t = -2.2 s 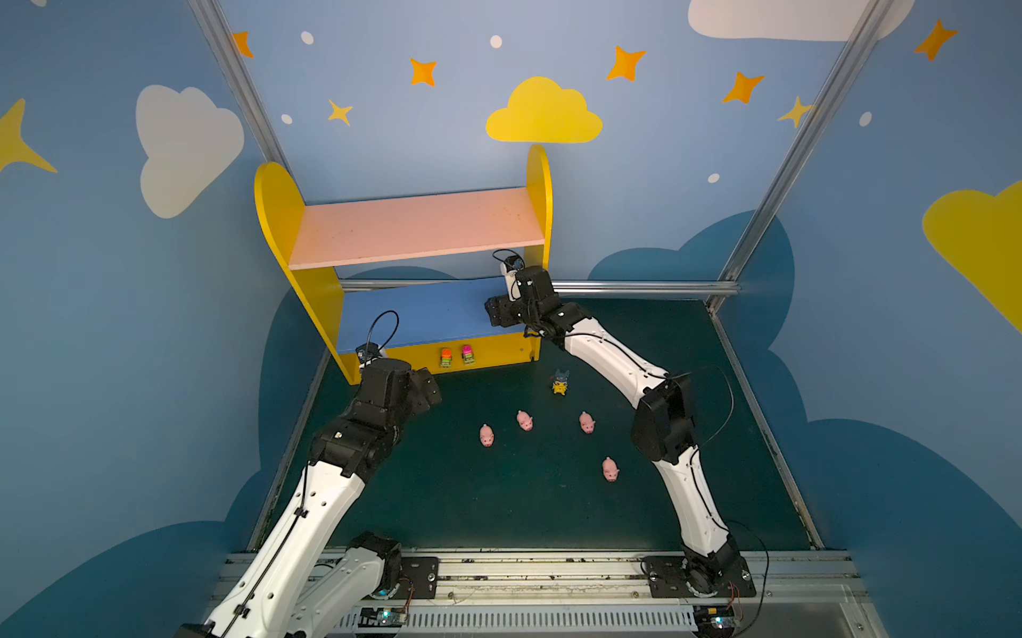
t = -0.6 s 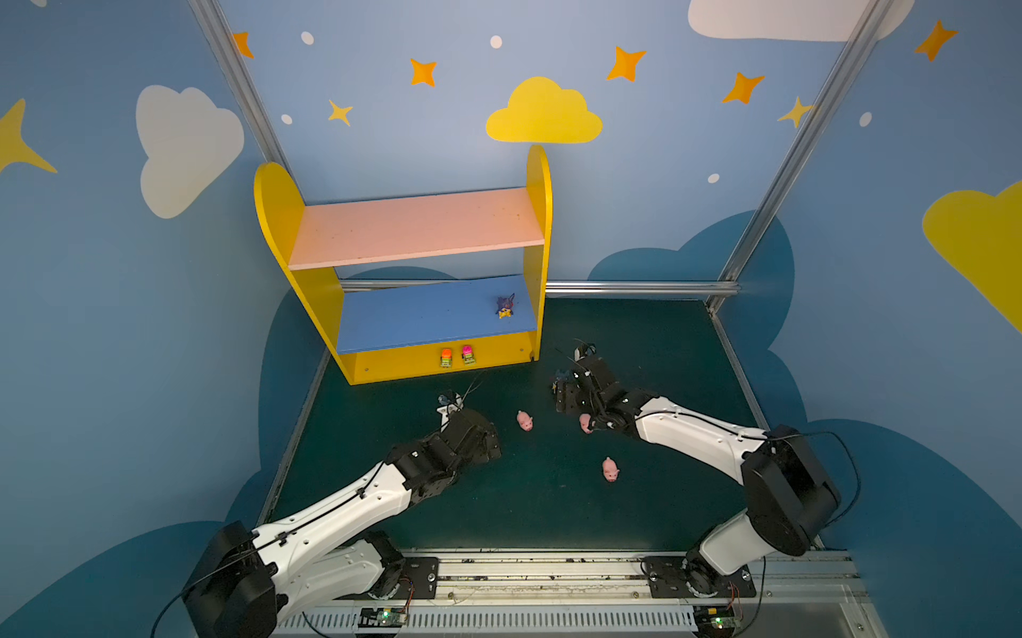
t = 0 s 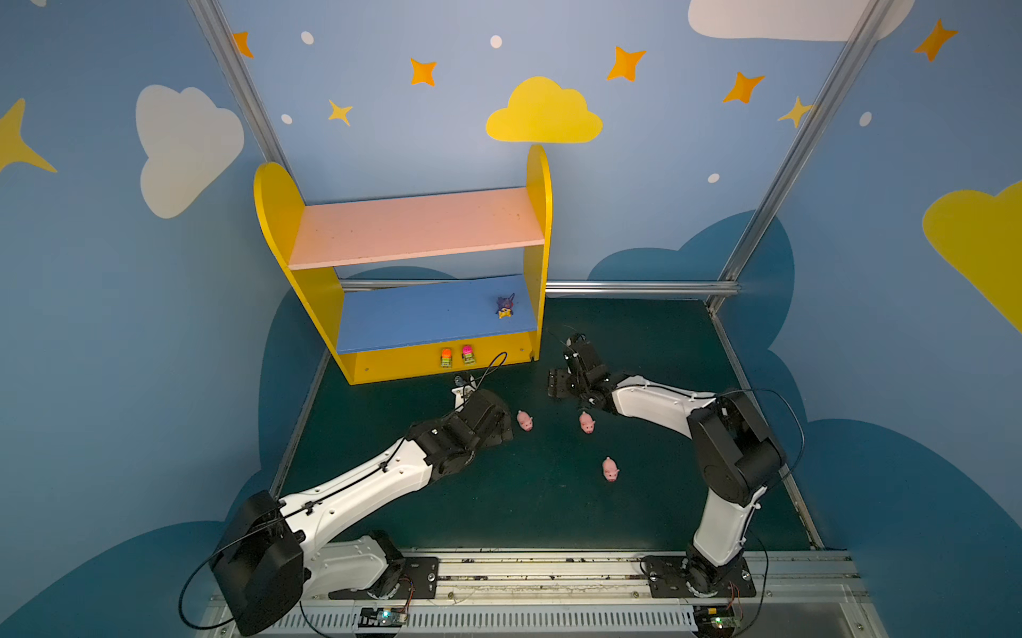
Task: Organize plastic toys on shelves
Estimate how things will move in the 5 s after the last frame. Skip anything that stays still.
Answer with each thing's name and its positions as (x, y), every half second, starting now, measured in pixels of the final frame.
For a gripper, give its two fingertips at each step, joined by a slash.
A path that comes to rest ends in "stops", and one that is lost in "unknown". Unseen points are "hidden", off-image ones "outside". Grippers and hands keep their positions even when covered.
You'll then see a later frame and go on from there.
left gripper: (498, 418)/(509, 439) (487, 420)/(497, 440) (474, 422)/(483, 442) (463, 424)/(472, 444) (446, 428)/(458, 453) (437, 430)/(450, 458) (431, 430)/(445, 460) (427, 425)/(441, 456) (423, 422)/(437, 453) stops
right gripper: (551, 375)/(551, 394) (550, 374)/(551, 392) (551, 375)/(552, 391) (547, 377)/(548, 394) (513, 369)/(518, 389) (478, 348)/(485, 368) (452, 327)/(460, 347) (454, 318)/(460, 337) stops

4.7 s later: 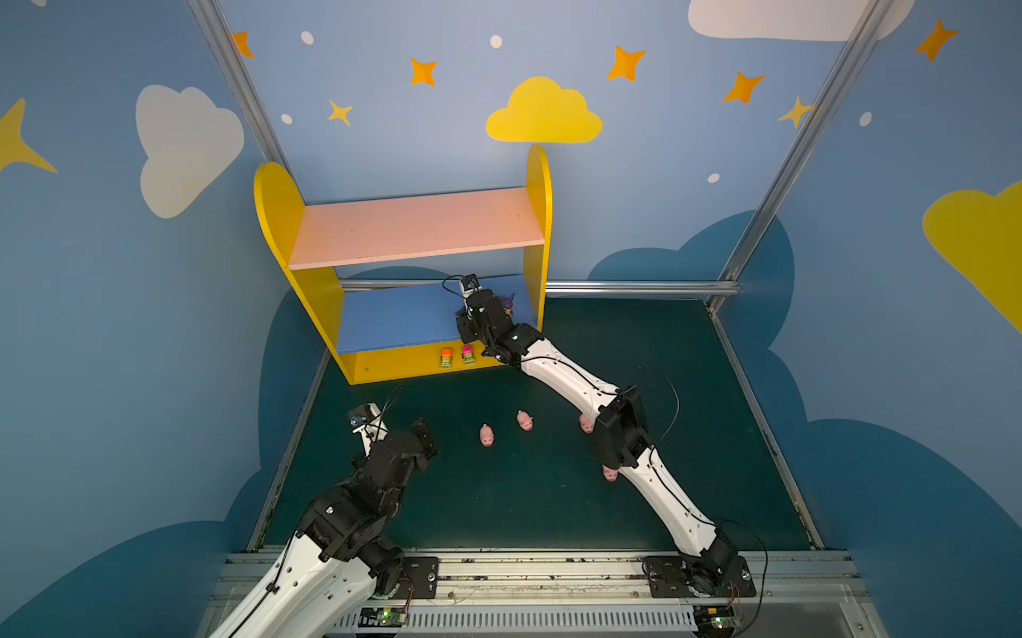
left gripper: (420, 421)/(436, 453) (418, 419)/(434, 451) (418, 419)/(434, 451) (417, 419)/(433, 451) (416, 419)/(433, 451) (416, 419)/(433, 451) (414, 420)/(432, 452) (412, 424)/(429, 456) (432, 434)/(447, 464) (477, 453)/(488, 477) (501, 454)/(511, 470)
right gripper: (458, 317)/(463, 337) (458, 317)/(463, 337) (458, 318)/(463, 337) (459, 320)/(464, 339) (459, 322)/(464, 342) (456, 327)/(463, 347) (455, 323)/(463, 345) (463, 331)/(472, 356) (520, 368)/(529, 400) (577, 420)/(586, 453) (600, 445)/(607, 478)

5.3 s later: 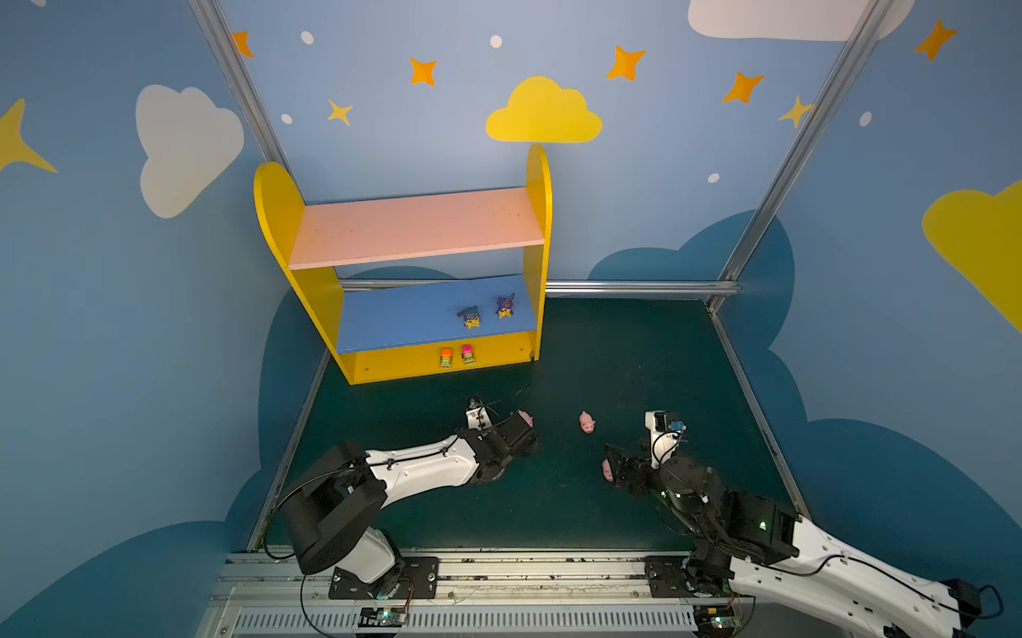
pink toy pig: hidden hidden hidden hidden hidden hidden (426, 403) (406, 472) hidden hidden hidden
left gripper: (506, 447)/(516, 456) (492, 443)/(505, 455) (489, 442)/(500, 451) (484, 431)/(495, 441) (479, 421)/(490, 430) (450, 391)/(462, 398) (430, 349)/(444, 352) (420, 408)/(434, 412) (414, 433)/(429, 437) (407, 457)/(424, 463) (414, 471)/(434, 476)
right gripper: (607, 448)/(613, 483) (599, 451)/(607, 485) (591, 451)/(600, 485) (587, 446)/(597, 480) (583, 441)/(594, 474) (573, 429)/(584, 464) (562, 421)/(576, 457) (557, 421)/(572, 458) (560, 421)/(574, 455) stops

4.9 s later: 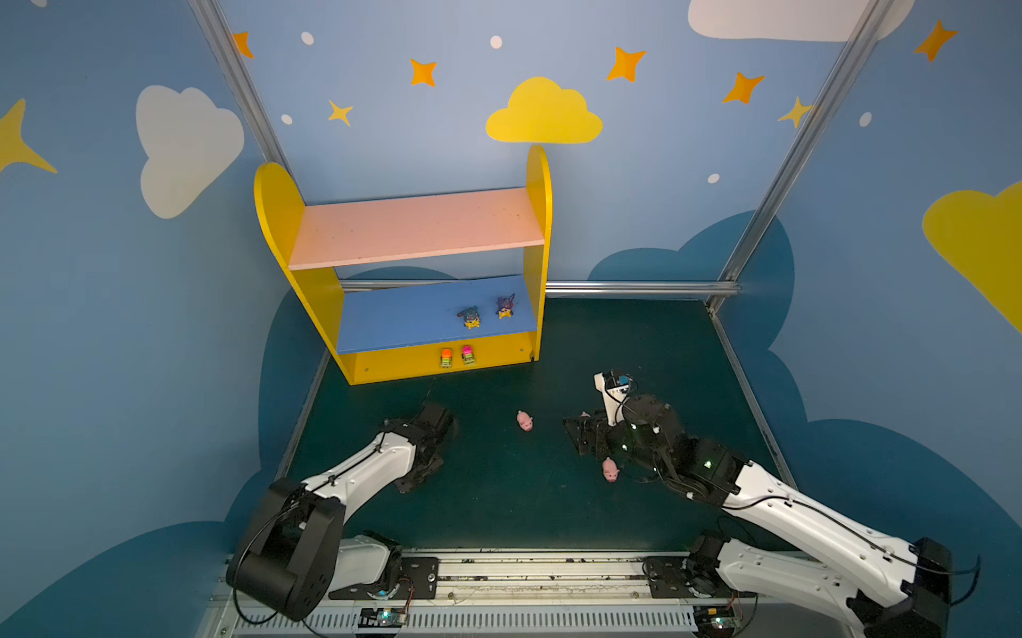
pink toy pig: hidden hidden hidden hidden (482, 447) (490, 452) hidden (497, 478) (495, 480) hidden hidden
left gripper: (402, 477)/(420, 483) (460, 450)/(490, 448) (461, 465)/(493, 464) (456, 457)/(487, 454) (459, 445)/(490, 441) (470, 448)/(501, 443) (493, 456)/(520, 457) (506, 474)/(529, 483) (502, 487)/(527, 494) (492, 501)/(516, 504) (506, 514)/(529, 514)
right gripper: (565, 421)/(578, 451) (572, 419)/(584, 451) (579, 420)/(594, 454) (581, 421)/(596, 456) (581, 421)/(595, 456) (581, 421)/(594, 455) (586, 420)/(600, 455) (594, 419)/(608, 456) (599, 420)/(612, 458) (600, 421)/(613, 459) (600, 427)/(616, 466)

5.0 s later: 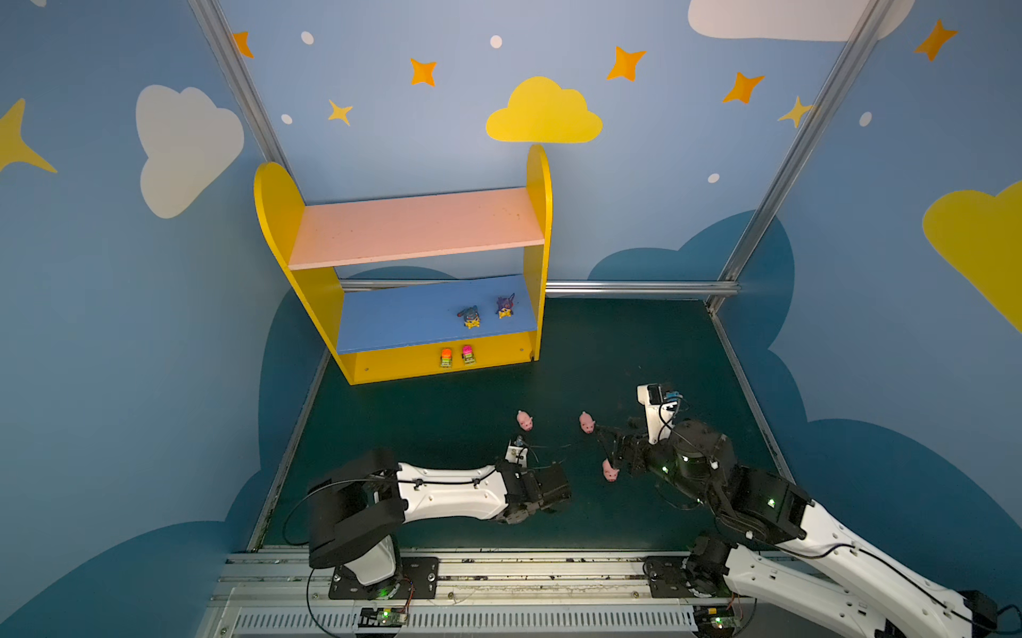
left gripper: (506, 514)/(529, 514) (519, 525)/(540, 523) (515, 524)/(537, 523) (509, 517)/(532, 517) (503, 509)/(526, 508) (508, 502)/(530, 497) (506, 500)/(526, 494) (508, 494)/(527, 488) (503, 482)/(525, 478) (497, 473)/(524, 472) (488, 478)/(518, 475)
right gripper: (600, 427)/(616, 466) (604, 431)/(621, 471) (607, 431)/(624, 472) (608, 430)/(624, 472) (613, 429)/(628, 471) (634, 428)/(648, 471) (642, 429)/(655, 475) (642, 430)/(656, 475) (641, 430)/(656, 475) (638, 428)/(652, 472) (632, 423)/(646, 467)

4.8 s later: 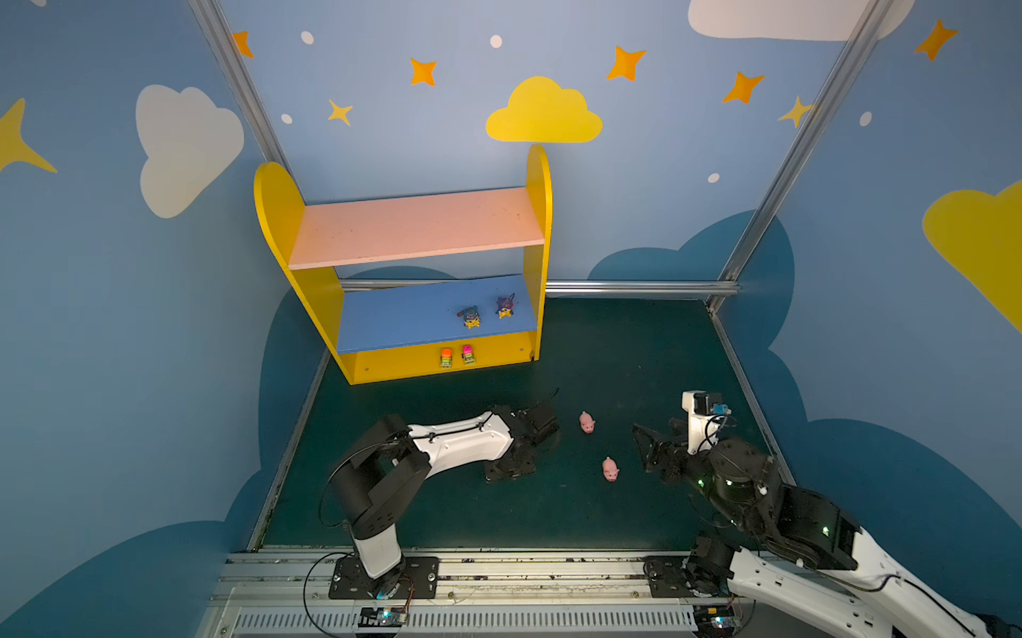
left gripper: (490, 477)/(521, 474) (487, 481)/(517, 478) (494, 485)/(524, 482) (495, 479)/(525, 476) (489, 468)/(518, 464) (470, 420)/(493, 415) (428, 332)/(442, 325) (391, 265)/(406, 257) (380, 258)/(394, 250) stops
right gripper: (634, 426)/(647, 469) (631, 421)/(645, 464) (632, 421)/(646, 464) (629, 421)/(644, 464) (624, 420)/(638, 463) (613, 414)/(626, 455) (594, 404)/(608, 443) (589, 397)/(602, 437) (581, 391)/(594, 427) (575, 383)/(587, 419) (570, 378)/(581, 412)

